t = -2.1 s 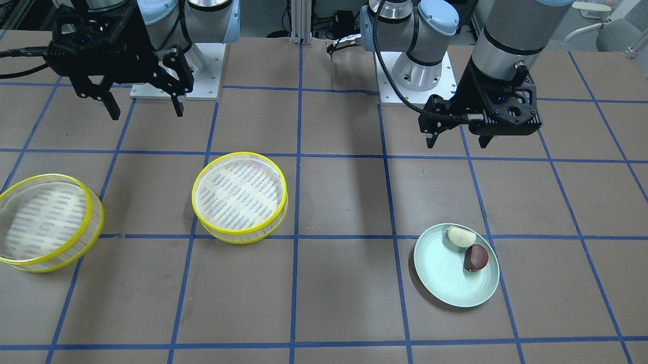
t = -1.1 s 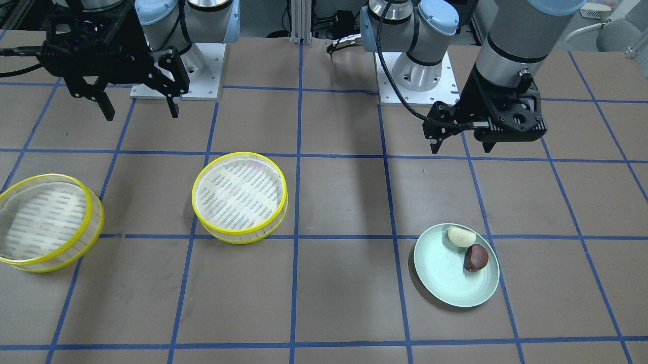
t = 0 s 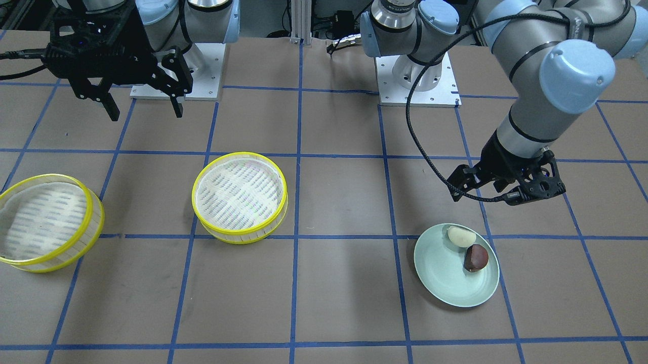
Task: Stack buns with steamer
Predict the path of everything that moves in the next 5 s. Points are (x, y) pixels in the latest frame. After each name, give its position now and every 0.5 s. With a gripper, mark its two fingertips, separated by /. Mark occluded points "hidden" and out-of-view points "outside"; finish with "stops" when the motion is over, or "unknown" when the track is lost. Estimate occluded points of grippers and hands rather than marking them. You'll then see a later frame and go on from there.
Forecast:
white bun: (461, 237) (461, 237) (460, 236) (460, 236) (456, 234) (449, 231) (379, 217) (296, 195) (268, 183) stops
yellow-rimmed steamer tray: (48, 222) (48, 222) (48, 222) (48, 222) (48, 222) (48, 222) (48, 222) (48, 222) (50, 217) (75, 200) (117, 185)
robot's left gripper: (493, 189)/(454, 198) (481, 210)/(449, 225) (472, 221)/(444, 237) (472, 228)/(449, 242) (462, 231)/(458, 233) (462, 234)/(460, 235) (370, 214)/(368, 215) (289, 187)/(286, 188) (268, 183)/(266, 183) (270, 175)/(251, 181) (301, 186)/(264, 195)
robot's right gripper: (178, 115)/(120, 119) (148, 132)/(93, 133) (93, 150)/(39, 153) (89, 151)/(35, 155) (57, 173)/(6, 179) (25, 204)/outside (23, 217)/outside (15, 222)/outside (0, 225)/outside (7, 202)/(3, 203) (79, 185)/(74, 186)

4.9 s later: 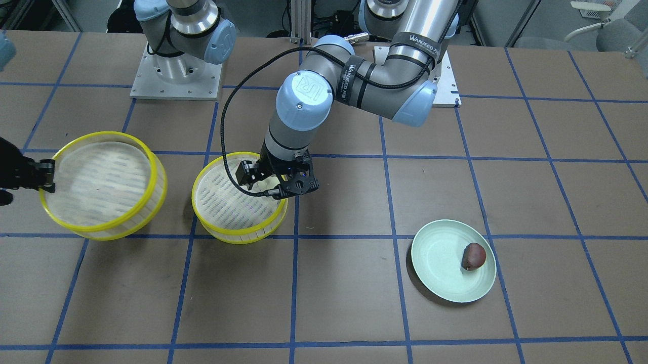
brown bun: (474, 257) (474, 257) (474, 257) (474, 257) (474, 257) (472, 258) (471, 259) hidden hidden (269, 187) (266, 187)
yellow-rimmed steamer tray: (104, 185) (162, 185) (219, 186) (234, 186) stops
robot's left gripper: (289, 180)/(253, 188) (370, 208)/(330, 215) (448, 227)/(407, 226) (489, 245)/(449, 233) (494, 261)/(458, 245) (481, 266)/(448, 250) (471, 265)/(456, 259) (447, 268)/(441, 267) (347, 235)/(342, 234) (267, 187)/(262, 187) (272, 180)/(250, 179)
robot's right gripper: (57, 188)/(53, 189) (142, 172)/(138, 172) (182, 180)/(178, 180) (190, 184)/(186, 184) (191, 185)/(187, 186) (194, 189)/(184, 190) (193, 178)/(146, 179) (177, 135)/(119, 137) (165, 128)/(106, 127) stops

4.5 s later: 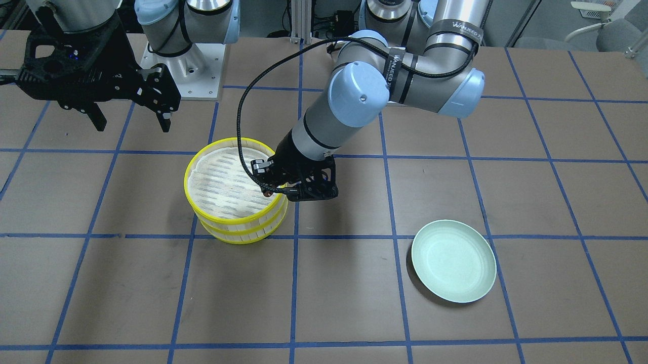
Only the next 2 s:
robot's left gripper: (269, 188)/(264, 188) (271, 180)/(251, 180) (308, 193)/(269, 193) (384, 207)/(342, 205) (469, 173)/(419, 170)

